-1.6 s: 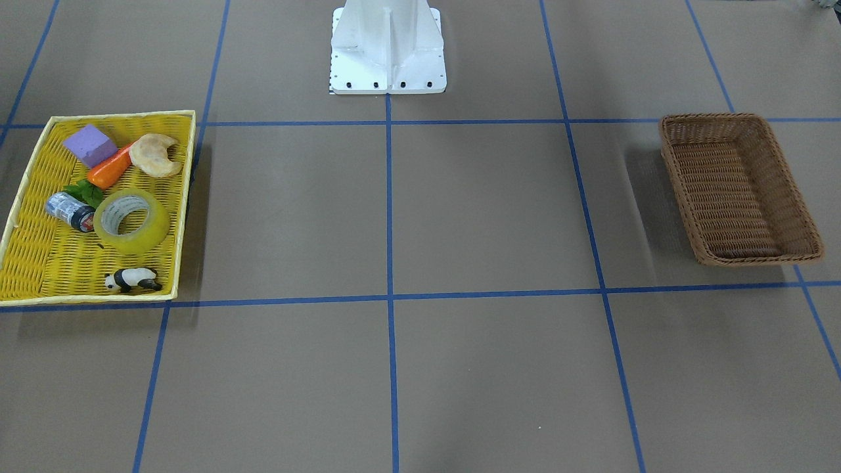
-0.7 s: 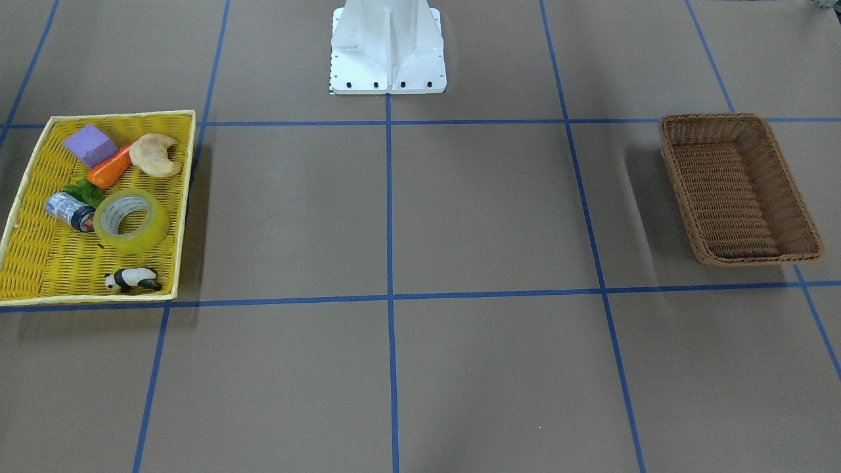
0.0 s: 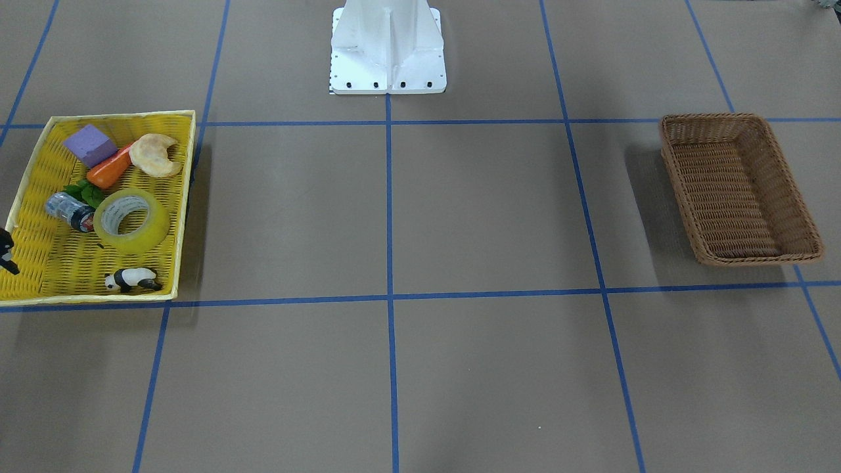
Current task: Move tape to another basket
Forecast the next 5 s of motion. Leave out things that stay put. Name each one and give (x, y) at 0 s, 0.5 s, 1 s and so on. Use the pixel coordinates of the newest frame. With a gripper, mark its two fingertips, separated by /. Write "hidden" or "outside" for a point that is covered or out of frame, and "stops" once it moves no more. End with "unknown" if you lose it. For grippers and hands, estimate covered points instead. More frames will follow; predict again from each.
yellow tape roll: (131, 221) (131, 221) (131, 221) (134, 221) (137, 222) (150, 228) (164, 235) (210, 233) (311, 215) (411, 198) (459, 181)
robot's left gripper: outside outside outside outside outside outside outside outside outside/(811, 184) (725, 206)/(683, 175) (606, 187)/(570, 149)
robot's right gripper: (16, 272)/outside (80, 255)/(27, 293) (112, 228)/(67, 262) (125, 223)/(86, 253) (119, 236)/(108, 244) (108, 235)/(98, 243) (105, 248)/(93, 257) (189, 248)/(177, 256) (319, 232)/(308, 238) (397, 206)/(386, 212) (442, 186)/(431, 193)

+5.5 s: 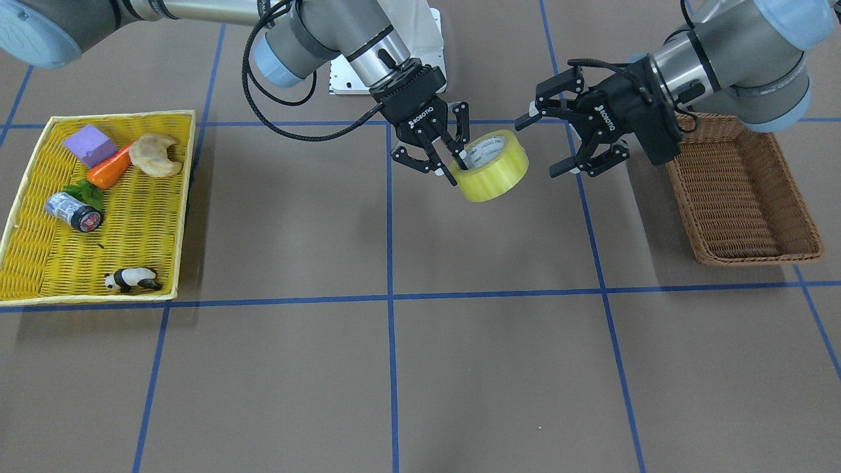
yellow tape roll: (490, 166) (494, 161) (497, 157) (498, 157) (497, 157) (499, 158) (516, 161) (579, 168) (654, 168) (691, 169) (728, 169)
robot's left gripper: (550, 172)/(518, 129) (543, 170)/(512, 127) (543, 170)/(512, 128) (534, 163)/(512, 133) (528, 158)/(511, 133) (531, 161)/(513, 137) (547, 163)/(531, 141) (610, 169)/(594, 149) (703, 162)/(688, 147) (763, 161)/(753, 151) (771, 165)/(762, 156)
robot's right gripper: (467, 175)/(457, 183) (471, 171)/(461, 179) (474, 167)/(464, 175) (475, 167)/(465, 175) (487, 157)/(464, 175) (478, 133)/(431, 170) (438, 156)/(390, 188) (332, 236)/(276, 253) (227, 278)/(163, 295) (111, 289)/(39, 314) outside

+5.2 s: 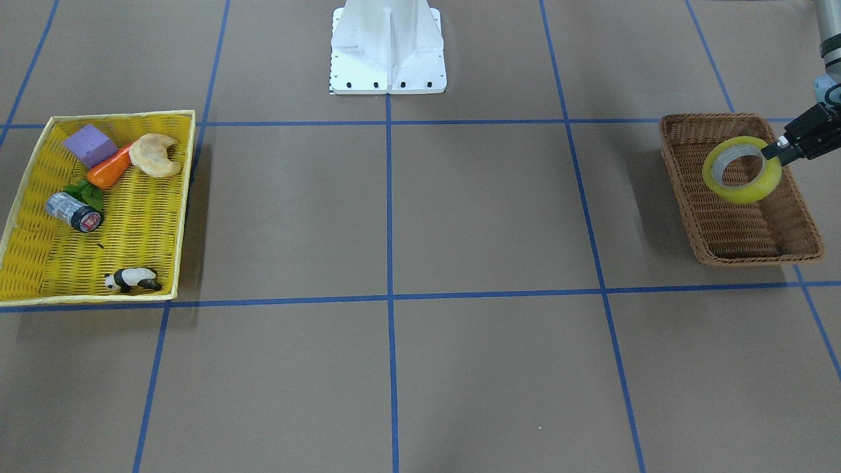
yellow tape roll: (741, 169) (744, 175) (747, 184) (750, 192) (754, 198) (757, 205) stops
robot's left gripper: (773, 165)/(764, 156) (775, 169)/(766, 161) (777, 181)/(769, 172) (787, 187)/(772, 172) (793, 188)/(776, 171) outside/(828, 170) outside outside outside outside outside

